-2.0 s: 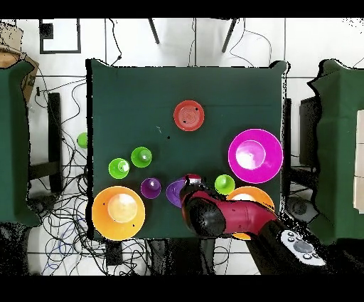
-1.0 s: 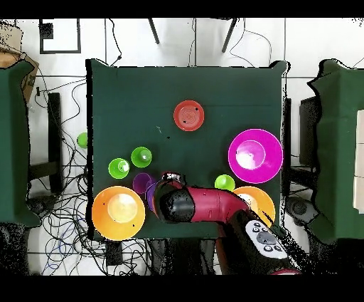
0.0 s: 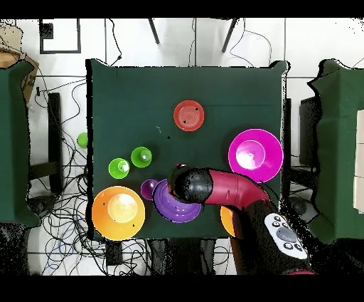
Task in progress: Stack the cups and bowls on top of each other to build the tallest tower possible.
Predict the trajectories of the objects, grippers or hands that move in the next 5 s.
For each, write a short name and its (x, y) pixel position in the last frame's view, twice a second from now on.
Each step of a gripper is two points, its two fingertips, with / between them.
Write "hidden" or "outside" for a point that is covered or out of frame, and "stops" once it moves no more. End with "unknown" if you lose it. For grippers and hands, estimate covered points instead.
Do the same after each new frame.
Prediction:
purple bowl: (177, 199) (174, 194) (170, 191) (165, 199) (165, 195) (168, 184) (173, 177) (175, 173) (177, 169) (182, 160) (183, 151)
gripper: (179, 180)/(179, 180) (176, 175)/(176, 175) (168, 171)/(168, 171) (168, 176)/(168, 176) (172, 175)/(172, 175) (179, 163)/(179, 163) (184, 157)/(184, 157) (185, 154)/(185, 154) (187, 147)/(187, 147) (195, 139)/(195, 139) (198, 128)/(198, 128)

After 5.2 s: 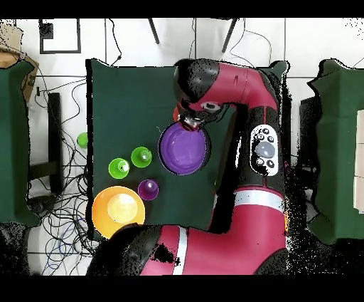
purple bowl: (183, 148) (175, 149) (169, 153) (165, 159) (164, 158) (163, 148) (154, 138) (140, 142) (135, 156) (136, 157) (136, 153)
gripper: (196, 127)/(196, 127) (189, 129)/(189, 129) (185, 134)/(185, 134) (183, 142)/(183, 142) (183, 142)/(183, 142) (184, 132)/(184, 132) (173, 122)/(173, 122) (159, 124)/(159, 124) (151, 139)/(151, 139) (154, 142)/(154, 142) (152, 136)/(152, 136)

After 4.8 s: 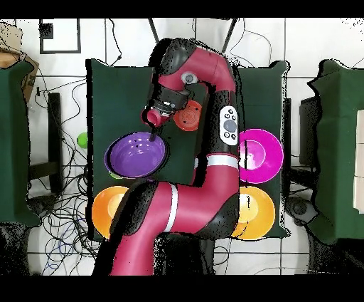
purple bowl: (136, 155) (135, 151) (140, 114) (159, 87) (166, 87) (166, 97) (176, 113) (180, 116) (175, 113) (165, 107) (166, 99)
gripper: (154, 140)/(154, 140) (152, 134)/(152, 134) (149, 113)/(149, 113) (167, 66)/(167, 66) (173, 62)/(173, 62) (171, 71)/(171, 71) (181, 88)/(181, 88) (187, 95)/(187, 95) (185, 94)/(185, 94) (171, 85)/(171, 85) (167, 77)/(167, 77)

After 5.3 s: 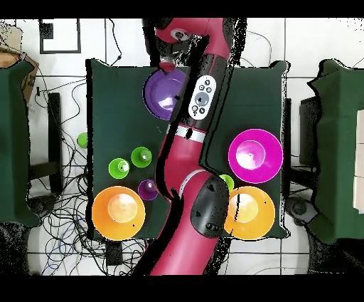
purple bowl: (168, 94) (167, 90) (166, 88) (170, 86) (182, 85) (201, 87) (215, 101) (196, 107) (169, 109) (149, 117) (140, 119)
gripper: (167, 70)/(167, 70) (166, 65)/(166, 65) (162, 63)/(162, 63) (163, 62)/(163, 62) (179, 60)/(179, 60) (200, 62)/(200, 62) (215, 77)/(215, 77) (212, 93)/(212, 93) (183, 90)/(183, 90) (161, 98)/(161, 98) (153, 99)/(153, 99)

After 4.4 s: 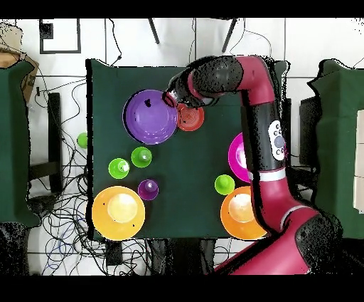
purple bowl: (151, 117) (142, 119) (142, 116) (149, 109) (158, 103) (169, 104) (178, 103) (184, 103) (187, 103) (187, 106) (188, 108)
gripper: (166, 96)/(166, 96) (154, 100)/(154, 100) (156, 96)/(156, 96) (165, 91)/(165, 91) (173, 83)/(173, 83) (182, 83)/(182, 83) (190, 83)/(190, 83) (198, 83)/(198, 83) (202, 84)/(202, 84) (200, 86)/(200, 86) (201, 90)/(201, 90)

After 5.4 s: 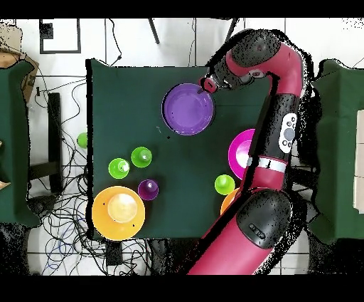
gripper: (201, 90)/(201, 90) (196, 92)/(203, 87) (195, 91)/(202, 86) (194, 91)/(201, 86) (200, 89)/(207, 83) (213, 88)/(220, 81) (227, 102)/(234, 94) (214, 107)/(221, 99) (197, 114)/(203, 104) (204, 113)/(211, 102) (210, 111)/(218, 100)

